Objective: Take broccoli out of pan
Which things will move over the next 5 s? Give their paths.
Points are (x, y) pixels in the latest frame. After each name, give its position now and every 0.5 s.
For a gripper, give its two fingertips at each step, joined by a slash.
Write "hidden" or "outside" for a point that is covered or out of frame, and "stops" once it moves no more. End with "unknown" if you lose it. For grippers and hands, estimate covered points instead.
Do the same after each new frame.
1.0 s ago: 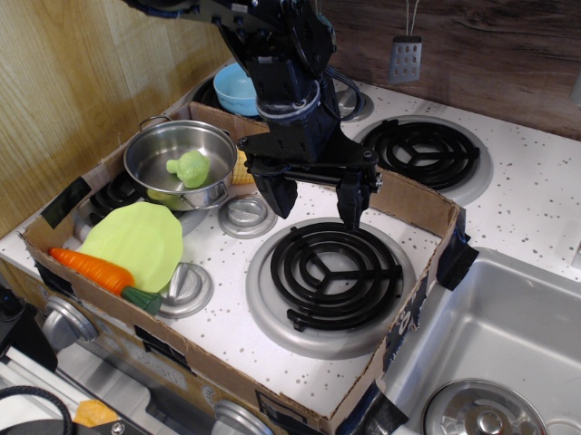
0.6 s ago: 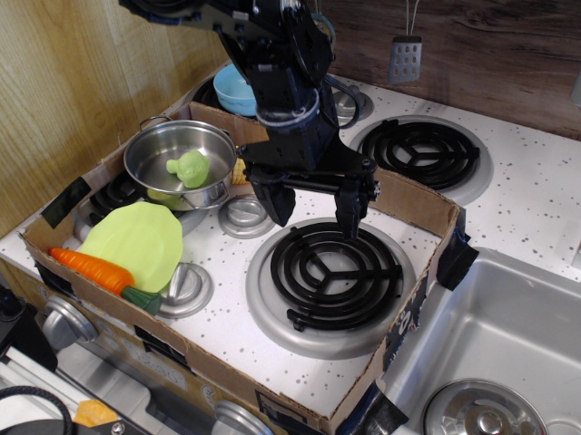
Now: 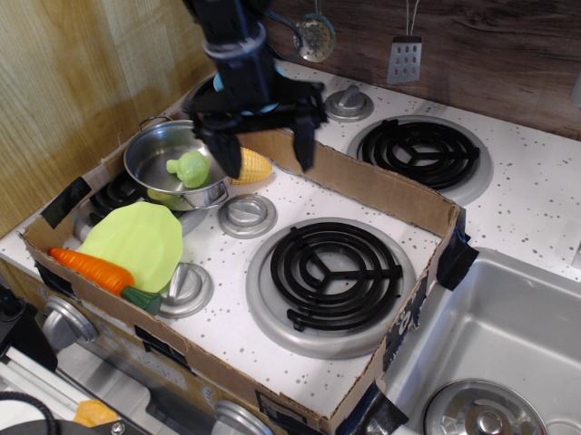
green toy broccoli: (190, 169) (190, 169) (190, 169) (190, 169) (190, 169) (187, 169) (185, 172) (198, 140) (212, 107) (297, 139) (319, 178)
black robot gripper: (234, 177)/(306, 169) (179, 144)/(246, 138) (157, 148)/(221, 146) (155, 164)/(218, 163) (159, 170)/(220, 170) (160, 177)/(213, 174) (158, 181)/(210, 178) (167, 149)/(225, 146) (176, 117)/(240, 114) (262, 150)/(325, 146) (288, 190)/(346, 183)

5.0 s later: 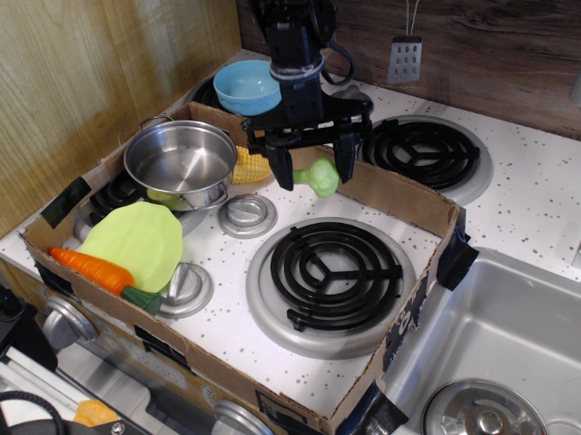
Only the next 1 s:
green toy broccoli: (319, 178) (312, 190) (291, 188)
black robot gripper: (288, 190)/(346, 183) (285, 199)/(343, 191) (275, 179)/(344, 175)

